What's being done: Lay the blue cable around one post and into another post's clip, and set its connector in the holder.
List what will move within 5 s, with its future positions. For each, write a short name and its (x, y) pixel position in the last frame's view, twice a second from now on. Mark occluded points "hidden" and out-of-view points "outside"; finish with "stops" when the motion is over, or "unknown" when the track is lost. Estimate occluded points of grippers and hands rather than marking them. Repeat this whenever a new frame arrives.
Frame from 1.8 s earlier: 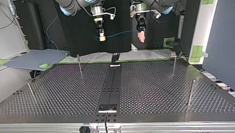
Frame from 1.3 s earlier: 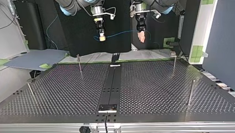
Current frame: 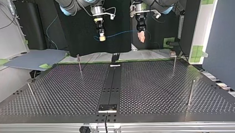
blue cable: (123, 32) (124, 32) (124, 31) (125, 31) (125, 32) (125, 37) (127, 45) (135, 49) (142, 53) (148, 57) (151, 61)
robot's left gripper: (141, 36) (142, 32) (142, 32) (142, 32) (140, 33) (138, 38) (140, 49) (153, 54) (172, 58) (192, 57) (192, 66)
robot's right gripper: (102, 38) (102, 38) (104, 38) (105, 38) (105, 39) (103, 45) (97, 55) (97, 61) (104, 67) (105, 76) (110, 84)

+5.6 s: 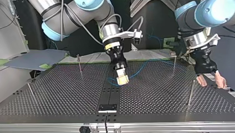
blue cable: (158, 60) (169, 67) (178, 79) (183, 84) (182, 90) (179, 89) (174, 91) (168, 93) (165, 94) (163, 94) (161, 93)
robot's left gripper: (210, 79) (222, 82) outside outside (227, 101) (218, 98) (211, 98) (204, 94) (199, 92) (197, 92) (197, 92)
robot's right gripper: (123, 80) (123, 80) (126, 84) (129, 88) (123, 97) (121, 96) (111, 97) (100, 98) (95, 94) (92, 87) (85, 80)

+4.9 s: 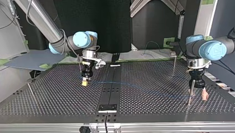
blue cable: (162, 94) (158, 89) (155, 84) (153, 82) (151, 81) (149, 79) (149, 79) (148, 78) (149, 79) (150, 78) (150, 78)
robot's right gripper: (86, 82) (84, 70) (83, 56) (73, 49) (64, 45) (58, 41) (49, 48) (49, 52) (57, 53) (67, 52) (68, 52)

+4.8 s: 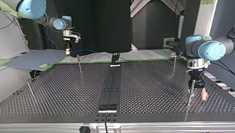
robot's left gripper: (197, 93) (197, 92) (197, 92) (194, 90) (190, 90) (193, 87) (190, 87) (191, 85) (191, 83) (191, 79) (190, 75)

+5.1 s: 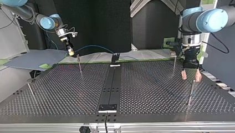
robot's left gripper: (190, 74) (180, 62) (168, 51) (168, 55) (182, 60) (193, 66) (205, 82) (207, 94) (209, 99) (196, 94) (200, 86)

